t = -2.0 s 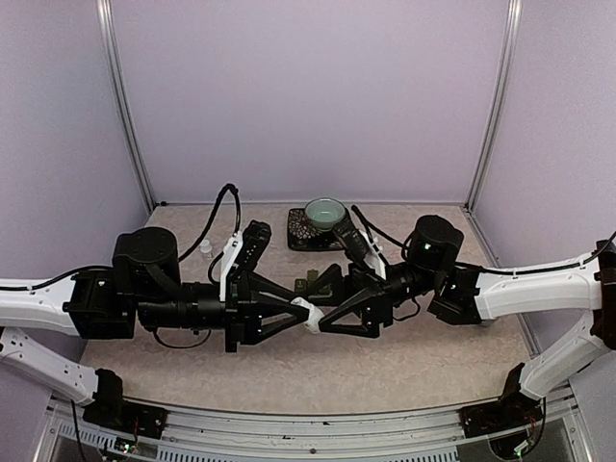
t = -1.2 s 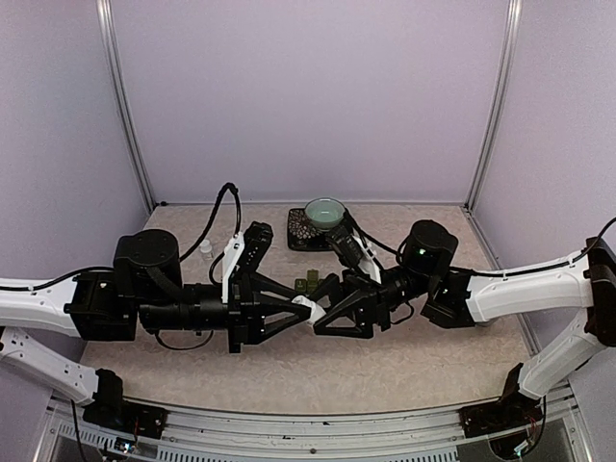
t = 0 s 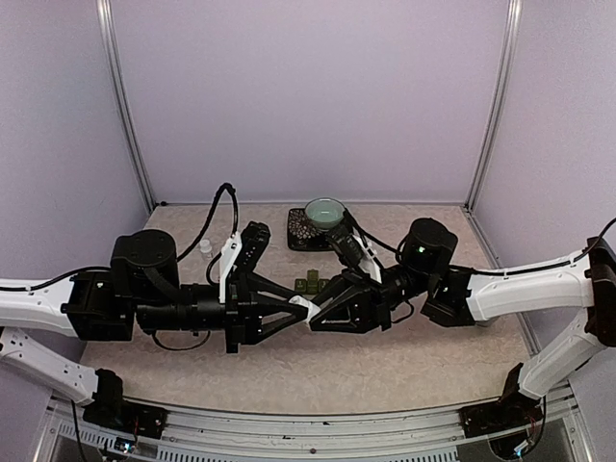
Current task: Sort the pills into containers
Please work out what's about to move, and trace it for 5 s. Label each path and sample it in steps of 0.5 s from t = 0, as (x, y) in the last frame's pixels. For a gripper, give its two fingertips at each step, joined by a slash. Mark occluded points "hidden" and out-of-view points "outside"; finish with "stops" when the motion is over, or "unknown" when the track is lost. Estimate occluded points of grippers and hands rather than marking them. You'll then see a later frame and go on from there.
white pill bottle: (311, 314) (307, 294) (307, 295) (311, 306) (310, 316) (308, 322) (303, 307) (300, 289) (296, 291) stops
white bottle cap: (297, 303) (295, 284) (295, 286) (298, 298) (297, 307) (294, 311) (291, 296) (288, 278) (283, 281) stops
robot's left gripper: (301, 300)/(305, 310) (289, 285)/(302, 292) (280, 268)/(310, 293) (273, 269)/(280, 300) (287, 291)/(286, 320) (294, 302)/(293, 320) (291, 295)/(292, 307) (288, 274)/(298, 282) (273, 255)/(295, 274) (290, 259)/(305, 287) (292, 257)/(302, 286)
robot's right gripper: (310, 325)/(303, 318) (303, 306)/(301, 298) (303, 308)/(300, 300) (312, 321)/(305, 314) (313, 326)/(305, 320) (308, 334)/(299, 329) (303, 325)/(296, 318) (294, 299)/(294, 291) (292, 299)/(293, 291) (290, 304)/(289, 296) (291, 307)/(290, 299)

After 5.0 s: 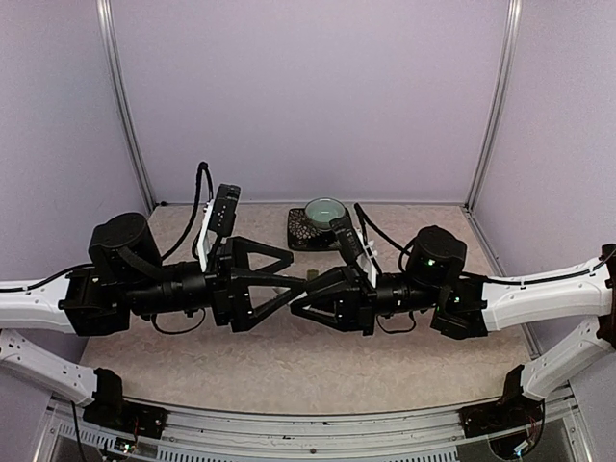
white pill bottle: (295, 294) (295, 297) (303, 290) (308, 281) (301, 285) (288, 297) (287, 297) (286, 294) (293, 286) stops
white bottle cap: (281, 283) (281, 288) (291, 278) (297, 269) (290, 273) (275, 287) (274, 287) (273, 283) (279, 275) stops
robot's left gripper: (292, 257)/(302, 285) (298, 262)/(305, 286) (299, 264)/(305, 284) (294, 265)/(302, 283) (281, 255)/(291, 275) (290, 258)/(299, 277) (295, 260)/(301, 278) (295, 261)/(300, 275) (293, 259)/(299, 272) (292, 260)/(297, 267) (288, 264)/(293, 271)
robot's right gripper: (292, 307)/(290, 299) (293, 308)/(290, 300) (298, 299)/(296, 292) (306, 291)/(304, 284) (307, 291)/(305, 284) (287, 309)/(284, 302) (285, 308)/(282, 301) (284, 302)/(282, 295) (290, 294)/(288, 287) (291, 294)/(289, 287) (291, 299)/(289, 292)

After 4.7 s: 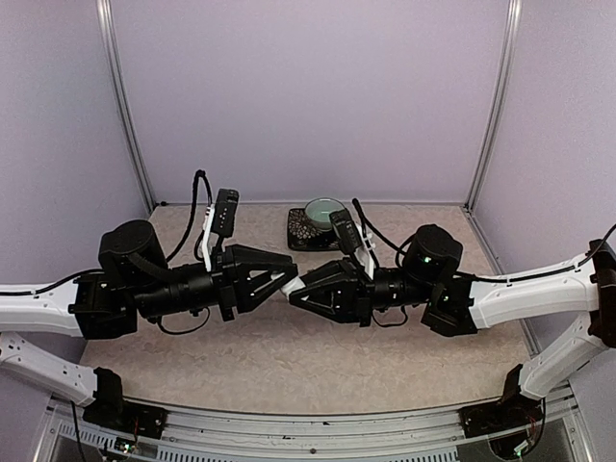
white pill bottle: (292, 286) (291, 291) (291, 294) (293, 298) (304, 298) (313, 298) (316, 294) (318, 289) (321, 286) stops
white bottle cap: (279, 274) (277, 279) (258, 269) (241, 262) (234, 277) (228, 289) (224, 290) (221, 291) stops
robot's left gripper: (291, 261)/(295, 268) (287, 265)/(292, 271) (271, 249)/(278, 252) (250, 254)/(256, 256) (243, 274)/(250, 276) (235, 279)/(241, 281) (229, 281)/(235, 283) stops
robot's right gripper: (291, 295)/(289, 289) (291, 300)/(289, 294) (287, 310)/(287, 304) (293, 308)/(295, 301) (310, 296)/(313, 289) (314, 306)/(318, 300) (318, 298)/(323, 293) (318, 292)/(323, 287) stops

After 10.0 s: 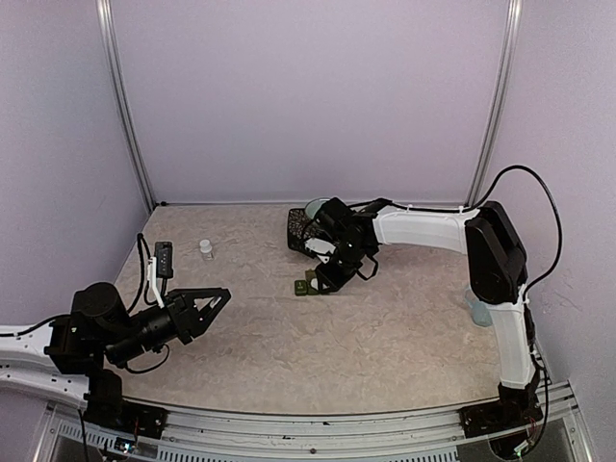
white pill bottle: (319, 282) (318, 282) (317, 281) (318, 284) (318, 285) (317, 281) (319, 281) (321, 278) (324, 277) (330, 272) (336, 269)
white bottle cap: (215, 301) (213, 301) (213, 300) (213, 300) (213, 301) (213, 302) (213, 303) (213, 303) (216, 301) (223, 295) (251, 280)
robot's left gripper: (222, 291)/(227, 292) (220, 291)/(226, 292) (220, 290)/(226, 292) (220, 290)/(226, 292) (220, 290)/(226, 292) (221, 292)/(226, 293) (221, 293)/(226, 294) (221, 293)/(226, 294) (223, 291)/(228, 292) (228, 289)/(234, 290) (253, 264)/(259, 264)
robot's right gripper: (322, 291)/(327, 286) (321, 290)/(327, 286) (321, 291)/(326, 287) (322, 293)/(327, 288) (323, 295)/(328, 290) (321, 291)/(326, 286) (319, 285)/(325, 280) (321, 286)/(326, 281) (321, 290)/(326, 285) (328, 276)/(333, 270) (345, 267)/(350, 258)

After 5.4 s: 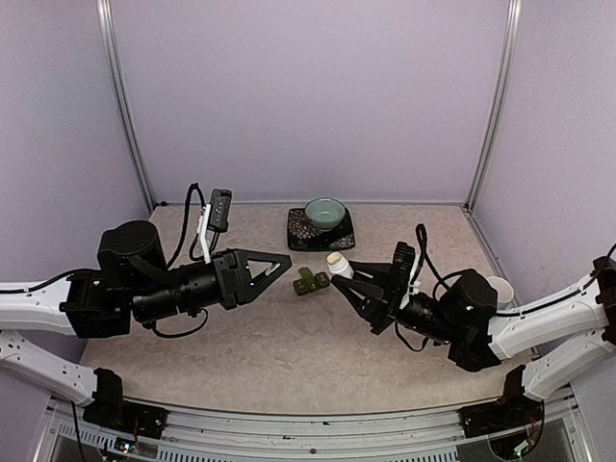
white pill bottle: (341, 267) (324, 277) (308, 287) (299, 285) (292, 278) (287, 272) (283, 265) (281, 271) (279, 278) stops
white bottle cap: (272, 268) (277, 270) (282, 273) (280, 270) (276, 264) (273, 258) (271, 252) (268, 257) (265, 263) stops
robot's left gripper: (282, 260)/(289, 260) (291, 265)/(298, 265) (293, 265)/(300, 266) (292, 264)/(299, 265) (285, 256)/(294, 257) (280, 255)/(289, 255) (270, 255)/(283, 255) (254, 253)/(274, 253) (261, 250)/(285, 250) (267, 253)/(281, 253) (267, 251)/(280, 251)
robot's right gripper: (334, 277)/(339, 267) (315, 292)/(320, 280) (298, 297)/(303, 285) (290, 299)/(295, 286) (284, 286)/(290, 275) (281, 282)/(288, 272) (272, 276)/(279, 268) (272, 277)/(279, 268) (270, 289)/(276, 279) stops

